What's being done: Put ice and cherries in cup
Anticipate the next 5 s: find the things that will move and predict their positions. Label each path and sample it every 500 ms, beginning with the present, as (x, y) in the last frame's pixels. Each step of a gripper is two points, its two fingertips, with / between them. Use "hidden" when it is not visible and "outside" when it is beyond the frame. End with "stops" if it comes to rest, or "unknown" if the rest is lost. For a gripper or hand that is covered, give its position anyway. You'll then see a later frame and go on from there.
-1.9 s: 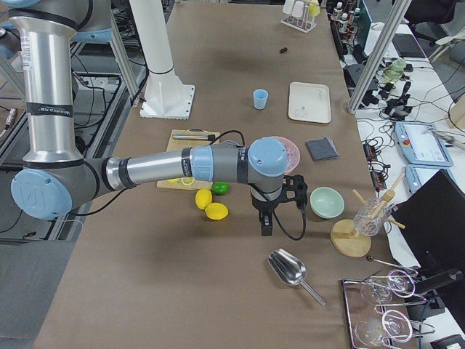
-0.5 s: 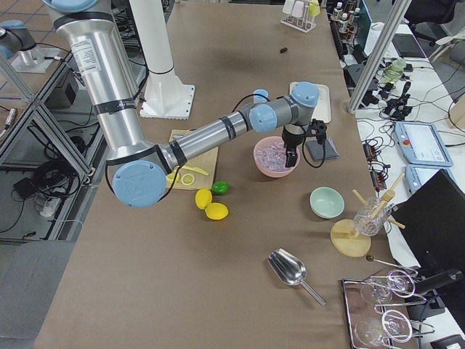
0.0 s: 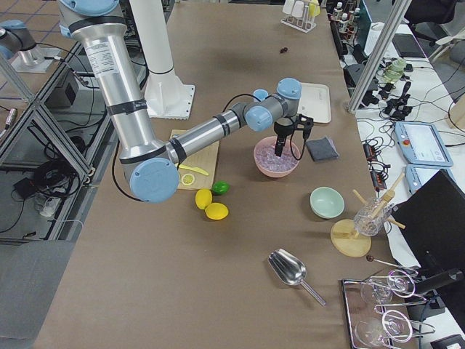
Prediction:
clear ice cube: (267, 153) (267, 153) (267, 153) (267, 153) (268, 152) (269, 151) (274, 146) (277, 117) (271, 105) (264, 95) (259, 87)
robot's right gripper: (283, 140)/(279, 155) (279, 141)/(274, 152) (275, 145)/(271, 153) (273, 147)/(270, 154) (271, 149)/(269, 154) (271, 150)/(269, 153) (276, 143)/(274, 146) (280, 114)/(279, 117) (266, 89)/(264, 92) (262, 84)/(261, 87) (263, 81)/(260, 88)

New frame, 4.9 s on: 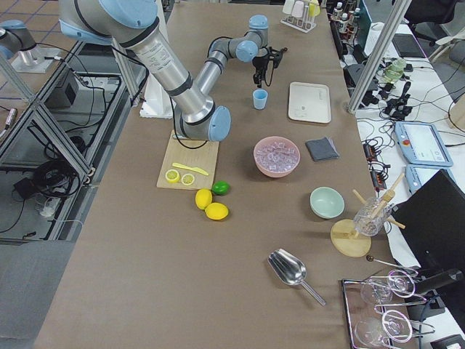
clear ice cube: (270, 159) (270, 159) (270, 159) (270, 159) (270, 159) (270, 159) (269, 147) (267, 124) (265, 101) hidden hidden
robot's right gripper: (263, 81)/(260, 87) (268, 91)/(264, 104) (274, 128)/(272, 141) (272, 143)/(271, 156) (271, 150)/(270, 160) (269, 155)/(269, 160) (274, 148)/(274, 151) (273, 113)/(272, 117) (265, 89)/(264, 92) (265, 83)/(263, 86) (264, 85)/(261, 93)

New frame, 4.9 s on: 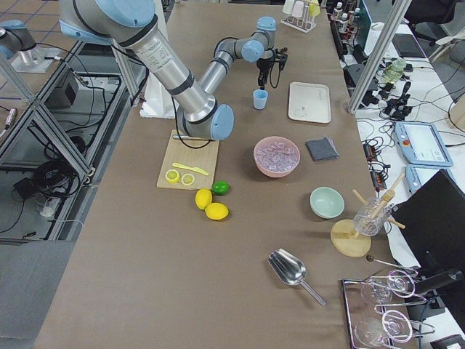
robot's right gripper: (264, 85)/(262, 91) (270, 105)/(266, 117) (275, 142)/(274, 154) (274, 153)/(274, 164) (274, 160)/(274, 168) (273, 160)/(273, 168) (272, 162)/(273, 167) stops

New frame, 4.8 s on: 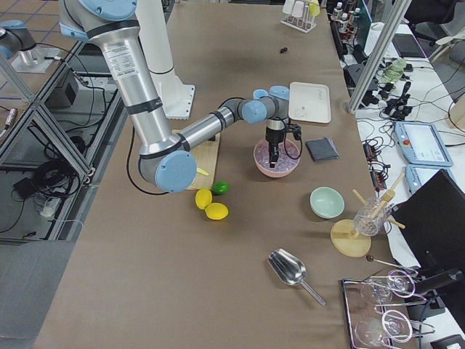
clear ice cube: (273, 167) (273, 167) (274, 165) (278, 150) (274, 124) (270, 98) hidden hidden hidden hidden hidden
robot's left gripper: outside outside outside outside outside outside outside outside outside (287, 7)/(284, 15) (278, 17)/(277, 25)
robot's right gripper: (270, 163)/(271, 167) (271, 165)/(272, 168) (272, 165)/(273, 168) (277, 140)/(278, 143) (274, 99)/(273, 102) (271, 81)/(270, 84) (267, 83)/(266, 87) (264, 79)/(261, 91) (278, 95)/(277, 110) (288, 131)/(289, 150) (267, 182)/(272, 206)

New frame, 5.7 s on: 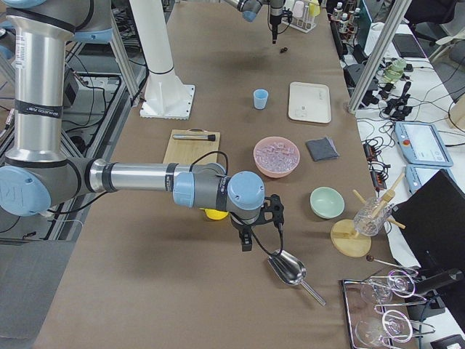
pair of dark cherries: (283, 50) (283, 50) (284, 50) (286, 49) (288, 49) (290, 51) (292, 61) (285, 72) (269, 84) hidden hidden
robot's left gripper: (273, 35)/(273, 43) (280, 42)/(280, 51) (285, 43)/(285, 50) (285, 45)/(285, 50) (288, 44)/(289, 47) (296, 43)/(297, 45) (294, 54)/(297, 56) (284, 67)/(287, 69) (265, 78)/(268, 81) (258, 79)/(263, 83) (258, 60)/(267, 67)
robot's right gripper: (242, 216)/(245, 243) (244, 220)/(247, 248) (246, 221)/(249, 248) (248, 222)/(251, 250) (248, 223)/(251, 251) (250, 224)/(251, 253) (259, 224)/(258, 252) stops

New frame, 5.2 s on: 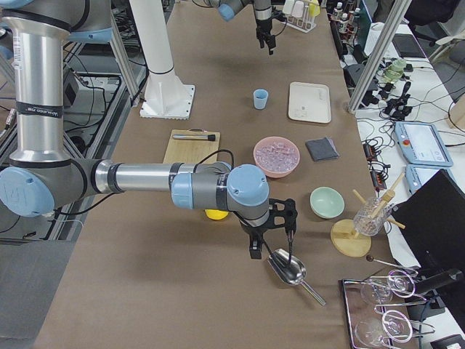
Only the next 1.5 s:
robot's left gripper: (264, 44)/(272, 50) (278, 4)/(282, 11) outside outside

